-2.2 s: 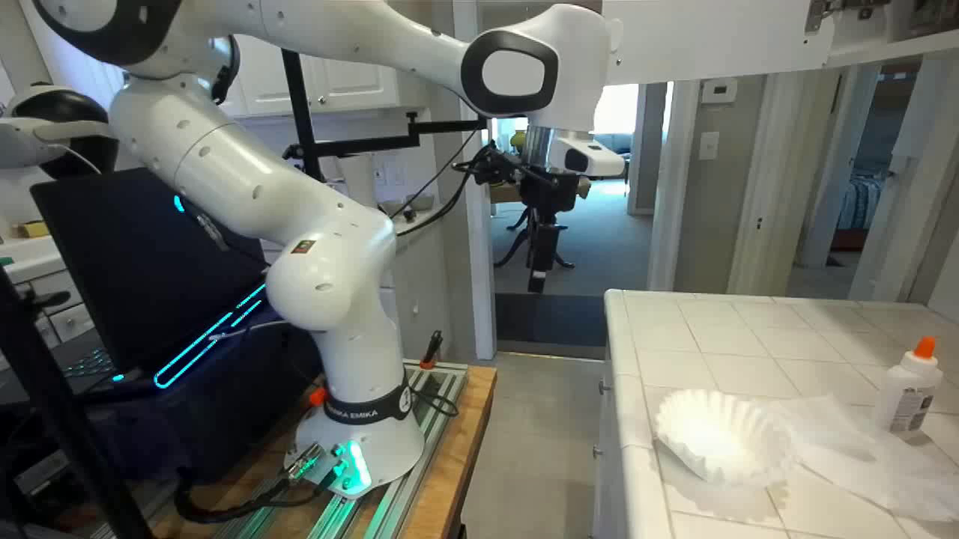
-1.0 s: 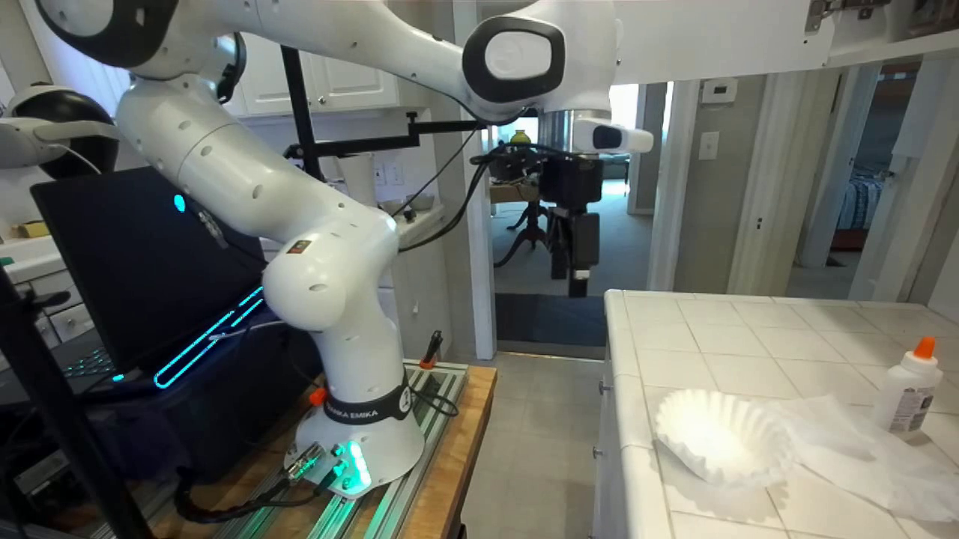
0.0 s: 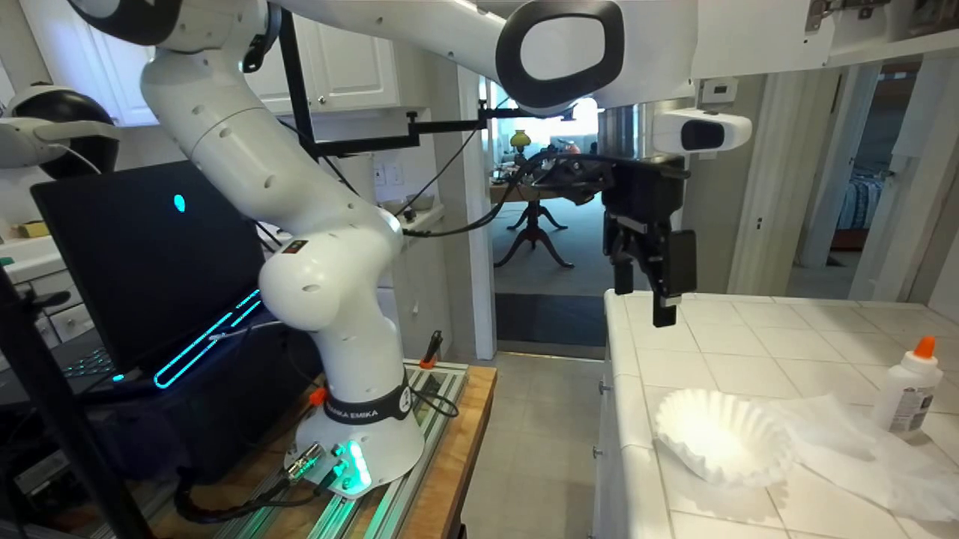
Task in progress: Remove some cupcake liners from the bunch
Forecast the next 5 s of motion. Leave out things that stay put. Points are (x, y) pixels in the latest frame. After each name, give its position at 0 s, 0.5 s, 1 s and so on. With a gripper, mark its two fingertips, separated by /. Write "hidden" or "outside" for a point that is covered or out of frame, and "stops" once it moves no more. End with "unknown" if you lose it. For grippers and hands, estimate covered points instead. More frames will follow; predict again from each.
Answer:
gripper: (664, 325)/(626, 296) (667, 356)/(612, 334) (705, 360)/(636, 353) (709, 357)/(638, 351) (718, 365)/(642, 367) (720, 381)/(669, 382) (707, 402)/(658, 397) (693, 405)/(666, 401) (683, 404)/(674, 402) (681, 401)/(674, 400) (676, 396)/(675, 396)

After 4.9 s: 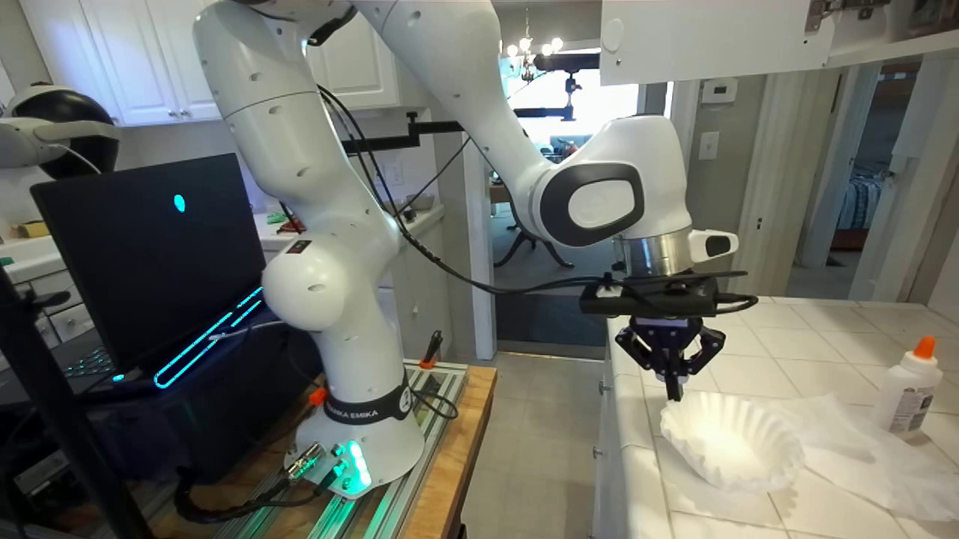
white fluted paper liner: (731, 439) (728, 434) (734, 407) (745, 368) (757, 329) (797, 406) (833, 479) (845, 527) (860, 538) hidden hidden
gripper: (677, 397)/(676, 396) (678, 391)/(677, 391) (690, 365)/(689, 365) (706, 323)/(706, 323) (729, 259)/(729, 260) (761, 263)/(760, 264) (787, 371)/(786, 371) (821, 439)/(820, 440) (858, 487)/(857, 487) (848, 526)/(847, 526) (847, 518)/(846, 518)

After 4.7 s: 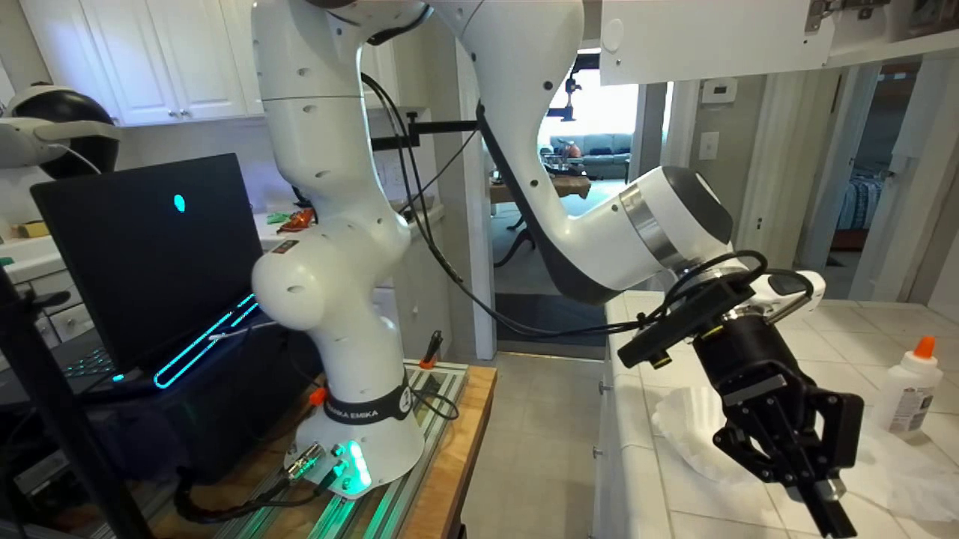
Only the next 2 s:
white fluted paper liner: hidden (839, 538) (823, 538) stops
gripper: (843, 532)/(842, 533) (840, 510)/(839, 510) (839, 503)/(809, 506) (812, 421)/(743, 424) (755, 360)/(690, 348)

